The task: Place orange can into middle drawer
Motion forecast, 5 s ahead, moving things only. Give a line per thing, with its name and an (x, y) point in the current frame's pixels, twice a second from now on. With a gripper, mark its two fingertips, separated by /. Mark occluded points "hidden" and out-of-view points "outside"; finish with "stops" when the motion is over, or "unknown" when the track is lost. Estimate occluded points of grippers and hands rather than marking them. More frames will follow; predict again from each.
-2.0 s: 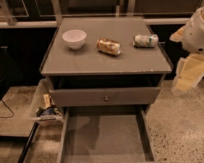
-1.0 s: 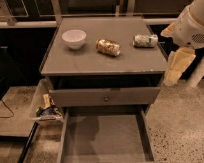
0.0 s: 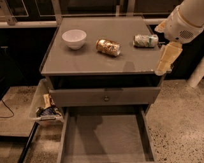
robot gripper: (159, 74)/(155, 30) (145, 69)/(145, 28) (133, 65)/(135, 28) (125, 61)/(127, 29) (119, 59)/(122, 30) (114, 59)/(117, 32) (109, 58)/(113, 33) (108, 57)/(112, 37) (107, 56)/(111, 40) (107, 53)/(110, 42) (108, 52)/(110, 41)

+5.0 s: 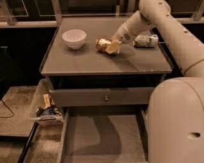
orange can: (108, 46) (111, 49) (118, 53) (126, 62) (129, 73) (129, 84) (129, 95) (127, 106) (126, 118) (123, 122) (121, 124)
robot gripper: (108, 52)/(110, 41) (112, 55)/(114, 43) (119, 60)/(121, 46) (128, 71)/(128, 56) (130, 82)/(130, 66) (130, 92)/(130, 77) (130, 102)/(130, 88) (129, 114)/(129, 100) (127, 126)/(127, 113) (124, 130)/(125, 116) (122, 132)/(123, 119)

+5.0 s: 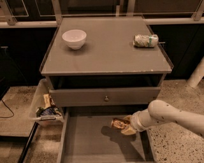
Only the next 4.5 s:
orange can: (121, 124) (118, 128) (116, 131) (115, 131) (115, 133) (115, 135) stops
robot gripper: (122, 132)/(123, 119) (118, 135)/(119, 122) (116, 138)/(117, 125) (115, 139)/(116, 126) (115, 140)/(116, 126) (115, 143)/(117, 125) (117, 148)/(119, 120) (121, 147)/(122, 113) (127, 145)/(127, 109) (138, 142)/(138, 104)

